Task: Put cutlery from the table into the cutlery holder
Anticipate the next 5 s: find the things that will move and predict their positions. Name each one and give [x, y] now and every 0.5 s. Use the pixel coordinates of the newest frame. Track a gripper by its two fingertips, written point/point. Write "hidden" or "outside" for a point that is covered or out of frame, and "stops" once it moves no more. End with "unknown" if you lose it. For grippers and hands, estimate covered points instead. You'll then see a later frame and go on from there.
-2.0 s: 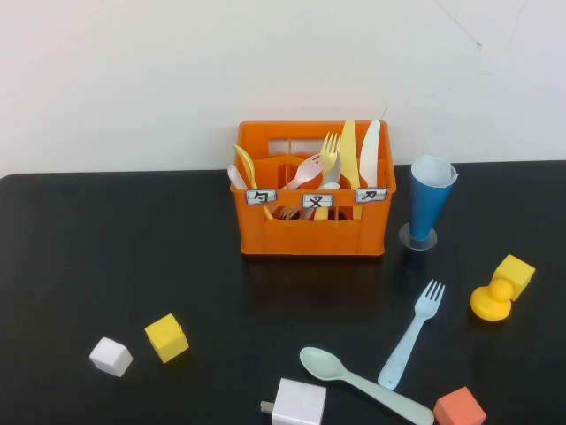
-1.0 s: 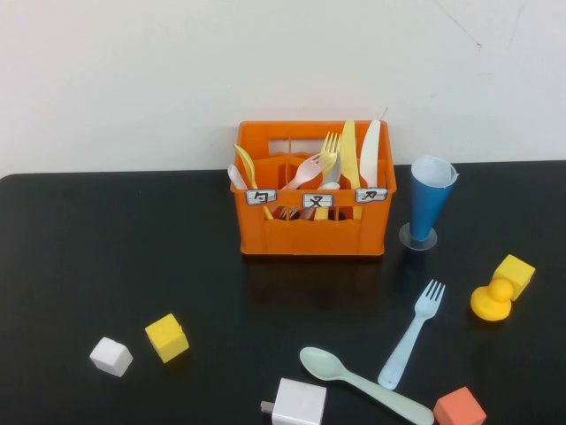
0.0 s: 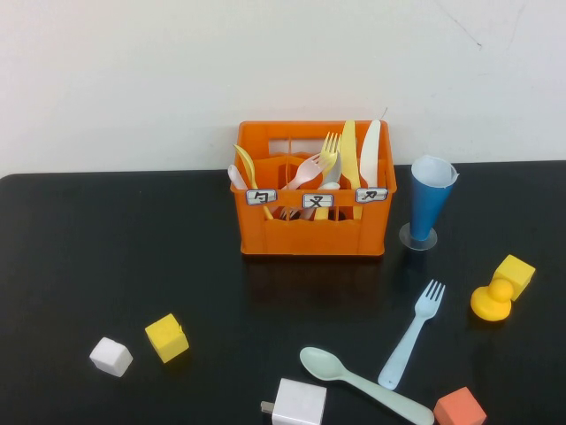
pale green plastic spoon: [364, 386] [364, 386] [364, 386] [364, 386] [364, 386] [358, 376] [327, 328] [302, 272] [286, 207] [271, 142] [259, 173]
robot's right gripper: outside outside outside [526, 326]/[526, 326] [388, 398]/[389, 390] [339, 393]/[349, 361] [351, 380]/[355, 372] [287, 233]/[295, 228] [257, 65]/[267, 61] [260, 112]/[269, 108] [249, 126]/[272, 115]

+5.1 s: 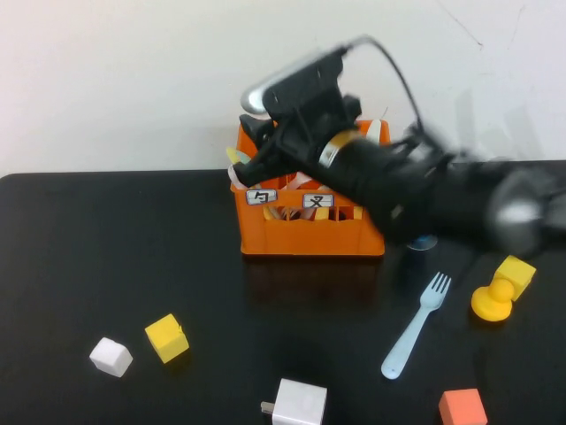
pale green plastic spoon: [256, 184] [256, 184] [256, 184] [256, 184] [256, 184] [256, 184] [239, 182] [224, 181] stops
light blue plastic fork: [417, 326] [417, 326] [417, 326] [417, 326] [417, 326] [409, 320] [383, 277] [376, 249] [390, 274] [337, 249] [286, 112]
orange cutlery holder: [313, 189] [313, 189] [313, 189] [313, 189] [313, 189] [313, 188] [298, 182] [284, 180] [285, 186] stops
robot's right gripper: [246, 120]/[269, 107] [375, 242]/[385, 221] [426, 328]/[431, 308] [413, 322]/[436, 322] [409, 324]/[429, 331] [417, 320]/[427, 325] [384, 252]/[394, 253] [352, 220]/[363, 218] [398, 268]/[409, 268] [322, 251]/[332, 250] [284, 87]/[296, 83]

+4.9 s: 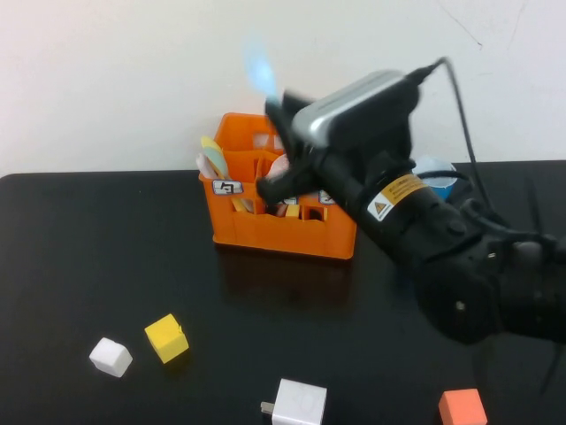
light blue plastic fork: [279, 117] [289, 98] [274, 98] [269, 112] [265, 126] [263, 132] stops
robot's right gripper: [272, 112]/[283, 107] [290, 96]/[299, 96] [275, 93]/[284, 92] [276, 92]/[286, 90] [254, 101]/[267, 98] [253, 80]/[275, 76] [263, 46]/[286, 41] [197, 108]/[235, 79] [227, 125]/[258, 93] [236, 126]/[258, 94] [236, 78]/[266, 52]

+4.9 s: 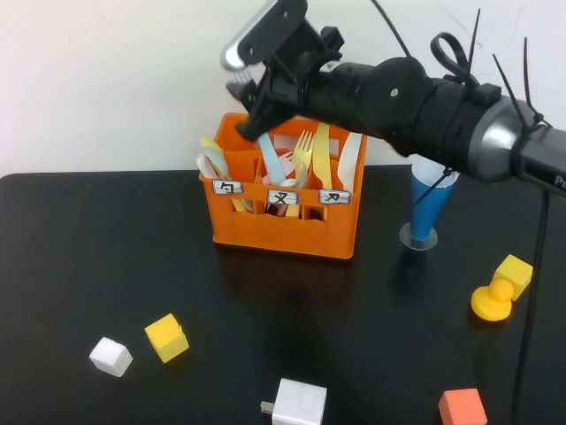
robot's right gripper: [236, 92]/[263, 64] [232, 84]/[263, 61] [236, 105]/[265, 82] [252, 115]/[284, 99] [251, 119]/[284, 103] [245, 106]/[281, 91] [234, 121]/[267, 105] [239, 123]/[263, 112] [271, 115]/[278, 113] [273, 91]/[279, 90] [254, 50]/[254, 50]

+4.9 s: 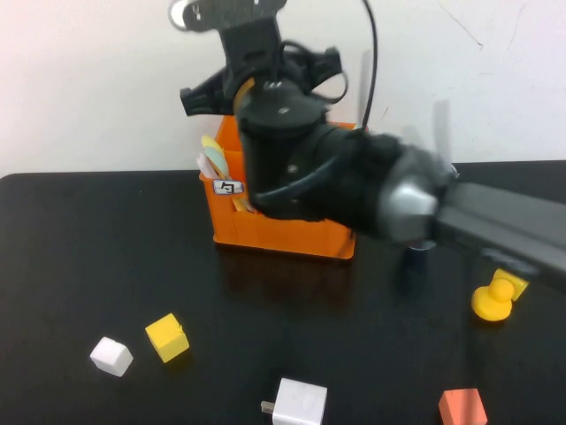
robot's right gripper: [253, 56]/[254, 56] [323, 84]/[324, 84] [465, 164]/[465, 163] [467, 314]/[467, 313] [483, 363]/[484, 363] outside outside outside stops

